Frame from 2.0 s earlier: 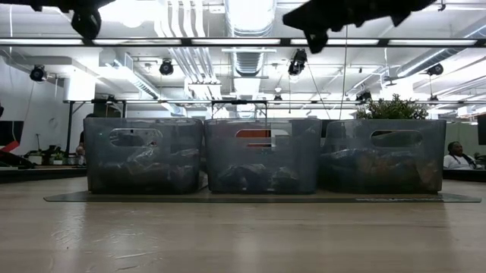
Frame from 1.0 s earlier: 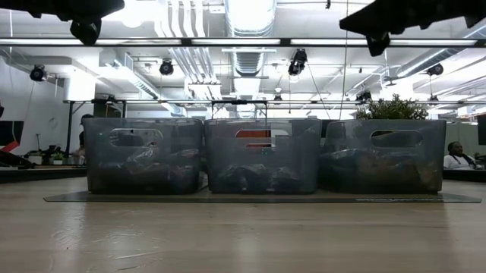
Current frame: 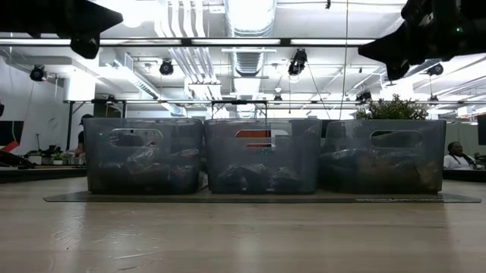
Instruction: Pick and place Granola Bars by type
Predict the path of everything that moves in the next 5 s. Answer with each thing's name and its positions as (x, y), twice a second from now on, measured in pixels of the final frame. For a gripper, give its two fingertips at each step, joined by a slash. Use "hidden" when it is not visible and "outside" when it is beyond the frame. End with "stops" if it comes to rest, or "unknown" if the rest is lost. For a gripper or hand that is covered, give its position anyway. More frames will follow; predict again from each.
robot's left gripper: (125, 25)/(125, 25) (122, 29)/(122, 29) (119, 30)/(119, 30) (116, 36)/(116, 36) (114, 40)/(114, 40) (114, 44)/(114, 44) (116, 56)/(116, 56) (116, 69)/(116, 69) stops
robot's right gripper: (358, 50)/(358, 50) (367, 57)/(367, 57) (377, 53)/(377, 53) (378, 54)/(378, 54) (379, 61)/(379, 61) (377, 62)/(377, 62) (379, 72)/(379, 72) stops

